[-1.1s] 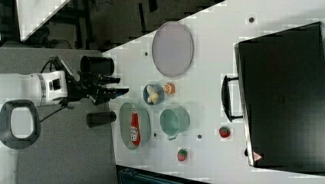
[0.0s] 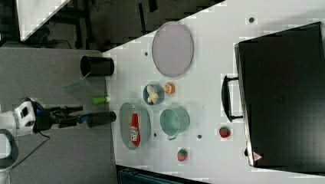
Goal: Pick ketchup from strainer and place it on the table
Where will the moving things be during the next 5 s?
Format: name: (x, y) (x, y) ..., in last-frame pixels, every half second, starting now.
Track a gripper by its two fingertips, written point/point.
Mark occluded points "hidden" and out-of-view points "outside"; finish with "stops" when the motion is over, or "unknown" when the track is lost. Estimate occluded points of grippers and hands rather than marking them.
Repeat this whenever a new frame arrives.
red ketchup bottle: (135, 129) (135, 129) (135, 129) (135, 129) (135, 129) (134, 131) (130, 134) (115, 125) (101, 117) (108, 111) (135, 105)
black robot gripper: (83, 108)/(88, 118) (92, 123)/(99, 126) (107, 133)/(114, 132) (127, 131)/(133, 130) (132, 130)/(137, 130) (133, 132)/(137, 132) (128, 136)/(133, 137) (113, 127)/(119, 129) (98, 119)/(104, 122) (106, 113)/(111, 116) (134, 108)/(138, 111)

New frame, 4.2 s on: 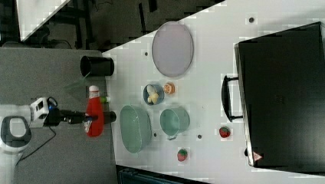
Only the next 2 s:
red ketchup bottle: (94, 113) (121, 108) (148, 103) (176, 97) (194, 100)
black robot gripper: (91, 115)/(97, 118) (119, 110)/(124, 113) (147, 105)/(151, 109) (175, 100)/(178, 104) (192, 107)/(190, 111)

